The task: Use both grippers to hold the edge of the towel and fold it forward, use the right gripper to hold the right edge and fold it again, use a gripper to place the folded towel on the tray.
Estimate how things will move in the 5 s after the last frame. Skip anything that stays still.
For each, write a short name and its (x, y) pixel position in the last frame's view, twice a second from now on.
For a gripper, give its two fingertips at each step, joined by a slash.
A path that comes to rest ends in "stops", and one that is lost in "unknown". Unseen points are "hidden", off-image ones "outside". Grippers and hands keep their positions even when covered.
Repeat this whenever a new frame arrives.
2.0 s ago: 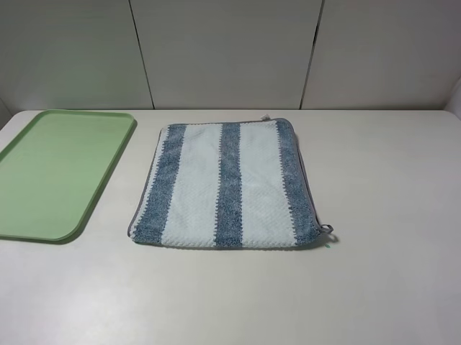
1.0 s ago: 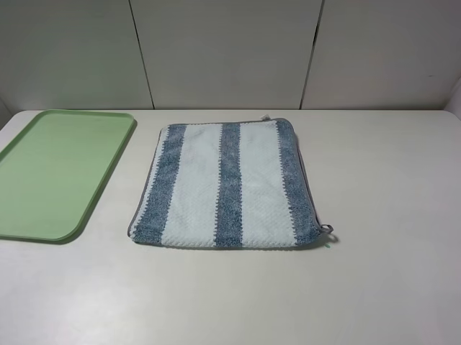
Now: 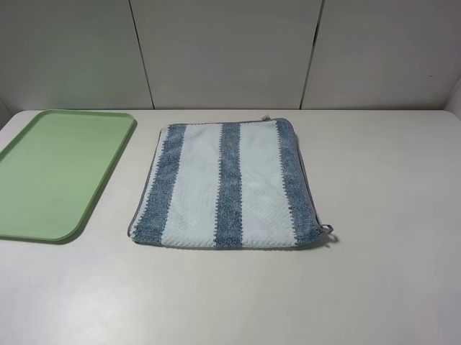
left gripper: outside outside (10, 187)/(0, 147) (54, 203)/(47, 156) (83, 237)/(79, 179) (108, 250)/(106, 192) (132, 251)/(130, 196) (140, 253)/(140, 200) (147, 246)/(151, 196) (151, 254)/(157, 204) (156, 259)/(162, 210)
right gripper: outside outside (437, 137)/(460, 104) (373, 164)/(397, 129) (329, 187)/(352, 145) (312, 202)/(328, 157) (306, 216)/(312, 168) (304, 221)/(307, 174) (305, 233)/(306, 185) (304, 244)/(304, 196) (301, 255)/(301, 206)

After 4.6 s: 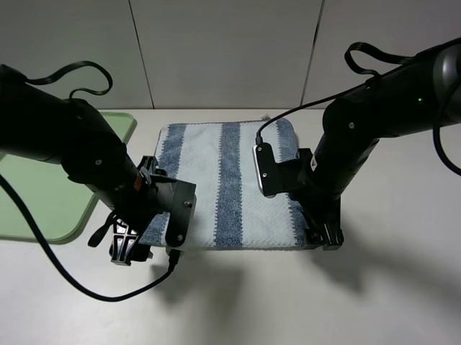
blue and white striped towel: (227, 187) (227, 187) (227, 187) (227, 188) (228, 189) (229, 190) (228, 192) (227, 194) (225, 196) (223, 206) (222, 217)
left gripper: (152, 255)/(158, 206) (157, 259)/(163, 211) (159, 262)/(166, 214) (161, 256)/(166, 218) (163, 247)/(166, 224) (165, 238)/(166, 230) (159, 235)/(160, 230) (150, 234)/(152, 229) (142, 234)/(144, 228) (130, 246)/(132, 240) (118, 257)/(120, 250)
right gripper: (303, 246)/(303, 198) (301, 256)/(301, 207) (300, 260)/(300, 211) (299, 254)/(298, 214) (295, 245)/(295, 220) (292, 236)/(292, 227) (295, 234)/(294, 228) (298, 234)/(298, 228) (302, 235)/(302, 229) (306, 240)/(306, 233) (315, 248)/(315, 241)

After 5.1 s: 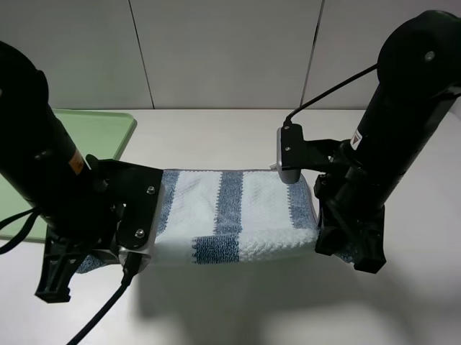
blue and white striped towel: (222, 220) (222, 223) (224, 217) (225, 216) (225, 214) (226, 211) (227, 206) (228, 206) (230, 211) stops
left gripper: (115, 259)/(117, 252) (103, 253)/(106, 245) (112, 225)/(115, 219) (123, 214)/(125, 208) (133, 205)/(135, 199) (140, 193)/(142, 188) (145, 183)/(146, 178) (152, 183)/(153, 177) (172, 190)/(171, 149) (165, 184)/(163, 142) (153, 178)/(148, 134)
right gripper: (317, 250)/(318, 243) (319, 254)/(320, 247) (320, 230)/(321, 223) (316, 215)/(316, 208) (311, 201)/(311, 194) (307, 192)/(307, 185) (303, 190)/(303, 185) (301, 187)/(301, 181) (303, 199)/(305, 155) (303, 200)/(308, 156) (303, 201)/(312, 157)

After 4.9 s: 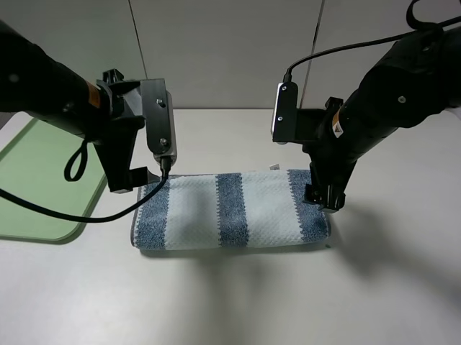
left gripper: (160, 180)/(156, 137) (132, 171)/(120, 128) (61, 150)/(40, 111) outside outside outside outside outside outside outside outside
right gripper: (303, 201)/(310, 157) (300, 198)/(319, 159) (299, 203)/(324, 165) (298, 205)/(324, 166) (291, 200)/(325, 166) (279, 187)/(330, 167) (273, 187)/(334, 173) (280, 195)/(338, 184) (293, 188)/(347, 183) (292, 191)/(345, 188) (287, 206)/(337, 202)

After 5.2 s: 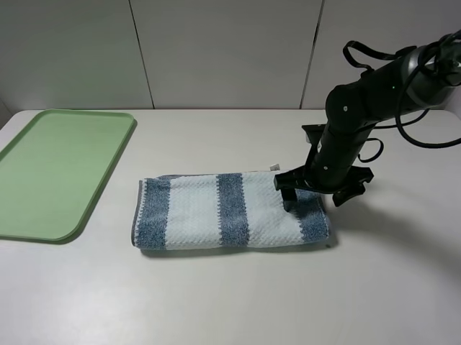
blue and white striped towel: (231, 211) (233, 210) (235, 209) (241, 208) (248, 208) (267, 207) (290, 206) (311, 204) (325, 203) (327, 204) (322, 207)
right gripper: (288, 211)/(336, 206) (290, 210)/(338, 204) (290, 208)/(337, 202) (298, 206)/(325, 202) (306, 203)/(312, 202) (325, 195)/(331, 193) (347, 185)/(353, 183) (368, 176)/(374, 174) (380, 170)/(386, 168) (377, 172)/(383, 170) (364, 176)/(370, 173)

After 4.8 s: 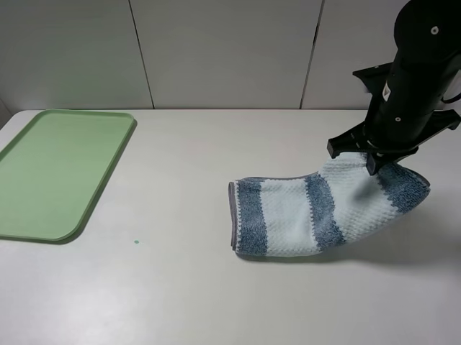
blue and white striped towel: (325, 206) (319, 208) (314, 210) (309, 211) (303, 212) (290, 211) (285, 210) (279, 212) stops
right gripper: (371, 175)/(377, 172) (355, 177)/(361, 175) (347, 178)/(353, 176) (339, 179)/(345, 177) (326, 180)/(332, 178) (308, 178)/(314, 176) (300, 177)/(310, 175) (259, 169)/(318, 169) (258, 151)/(321, 156) (320, 166)/(384, 158) (328, 193)/(388, 183)

